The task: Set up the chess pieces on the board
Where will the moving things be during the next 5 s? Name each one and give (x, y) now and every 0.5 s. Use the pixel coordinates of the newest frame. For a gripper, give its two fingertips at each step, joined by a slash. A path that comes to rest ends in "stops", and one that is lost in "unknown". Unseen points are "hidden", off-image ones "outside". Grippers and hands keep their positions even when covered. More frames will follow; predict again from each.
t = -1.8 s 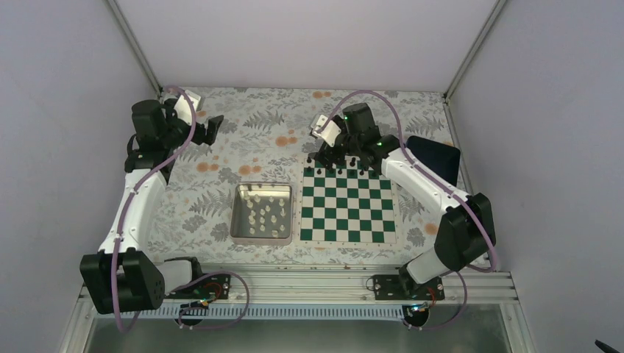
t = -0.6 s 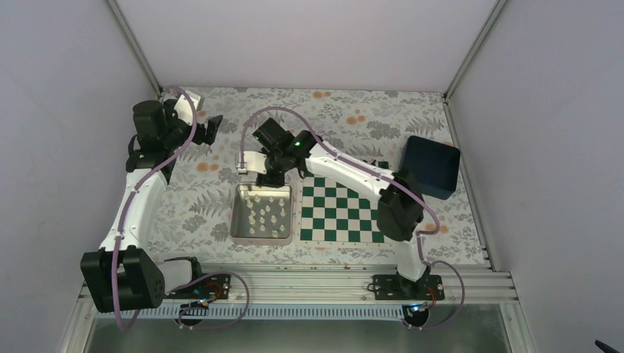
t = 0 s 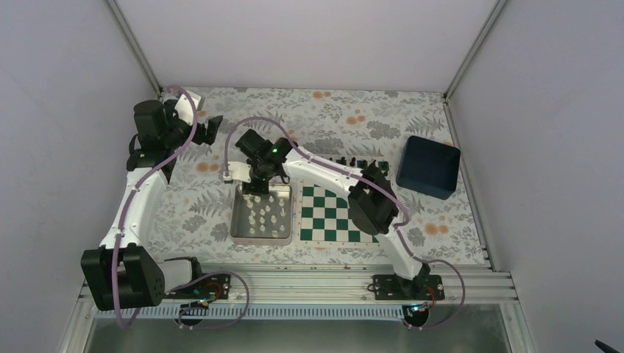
white chess piece: (246, 197) (246, 197) (246, 197) (246, 197) hidden hidden hidden hidden hidden hidden (355, 236)
robot's right gripper: (244, 193)/(245, 186) (243, 194)/(244, 187) (244, 193)/(245, 186) (244, 194)/(245, 187) (245, 192)/(245, 190) (260, 171)/(260, 169) (335, 191)/(336, 189) (349, 220)/(349, 217) (353, 231)/(353, 229) (353, 233)/(354, 231) (352, 230)/(354, 217)

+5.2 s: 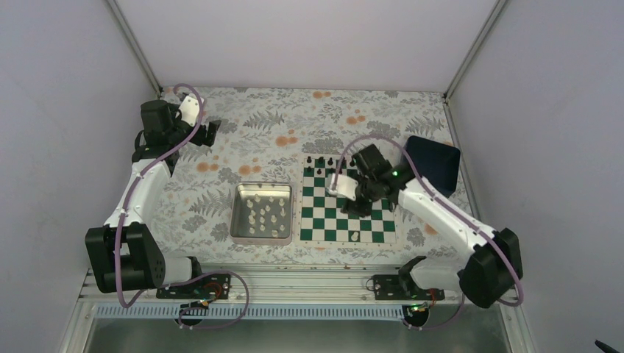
white chess piece: (257, 199) (257, 199) (257, 199) (257, 199) (257, 199) (257, 199) hidden hidden hidden hidden (330, 235)
robot's right gripper: (342, 211)/(345, 195) (281, 192)/(281, 177) (262, 192)/(261, 179) (257, 195)/(257, 187) (257, 198)/(257, 191) (255, 199)/(255, 196) (258, 195)/(257, 193) (302, 199)/(302, 197) (328, 229)/(328, 227) stops

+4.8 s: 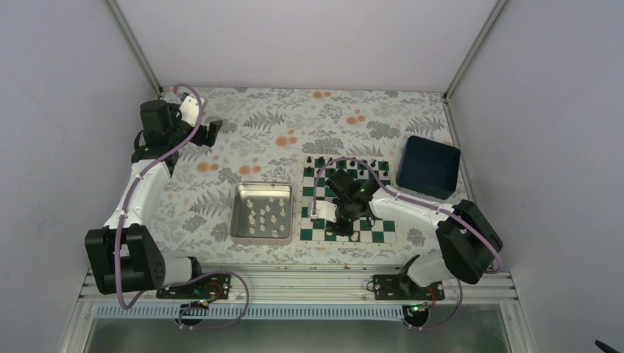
robot's right gripper: (327, 230)/(328, 228) (329, 233)/(329, 231) (330, 236)/(330, 228) (286, 199)/(286, 187) (252, 202)/(252, 191) (250, 203)/(250, 193) (249, 204)/(249, 197) (252, 200)/(252, 198) (314, 178)/(314, 176) (364, 219)/(365, 218) (373, 228)/(373, 226)

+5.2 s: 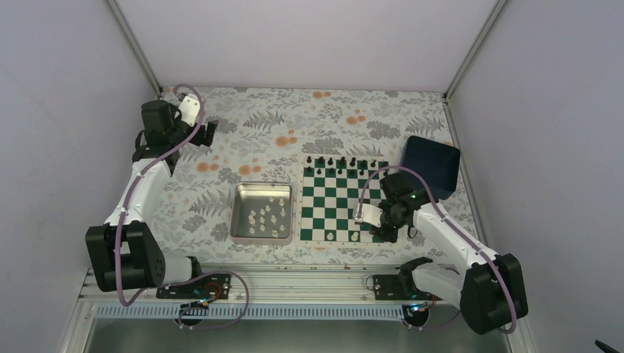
robot's right gripper: (372, 232)/(372, 230) (368, 235)/(368, 233) (367, 233)/(367, 232) (367, 236)/(368, 228) (347, 195)/(349, 183) (277, 204)/(276, 191) (251, 215)/(249, 204) (250, 219)/(248, 211) (251, 221)/(251, 217) (251, 209)/(251, 206) (321, 192)/(321, 189)

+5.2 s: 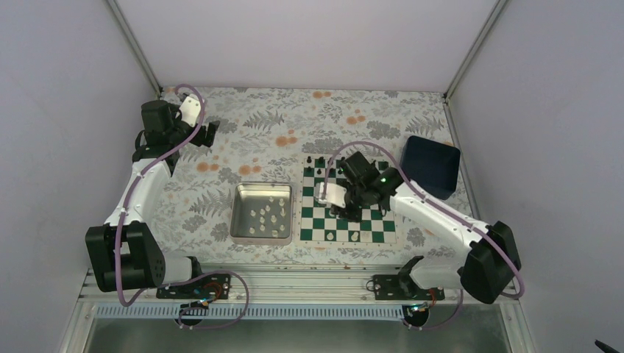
robot's right gripper: (333, 212)/(333, 209) (343, 229)/(343, 226) (341, 231)/(341, 228) (342, 234)/(342, 231) (342, 235)/(342, 232) (342, 236)/(341, 222) (287, 196)/(286, 180) (251, 201)/(250, 190) (250, 212)/(250, 205) (252, 215)/(251, 212) (254, 198)/(254, 196)

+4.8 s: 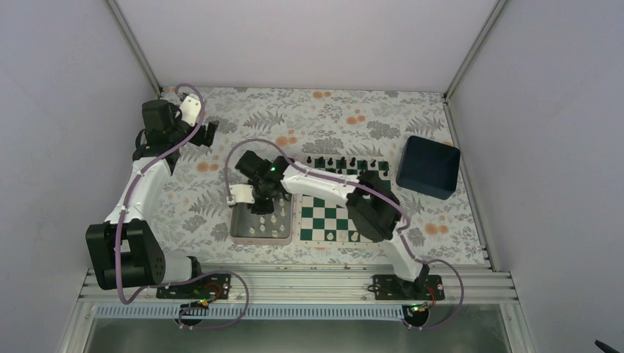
robot's right gripper: (250, 210)/(250, 208) (320, 173)/(321, 172) (381, 206)/(382, 205) (384, 222)/(385, 221) (387, 223)/(387, 221) (388, 225)/(389, 224) (388, 225)/(390, 218) (362, 173)/(366, 160) (282, 195)/(281, 180) (278, 200)/(278, 192) (281, 201)/(281, 194)

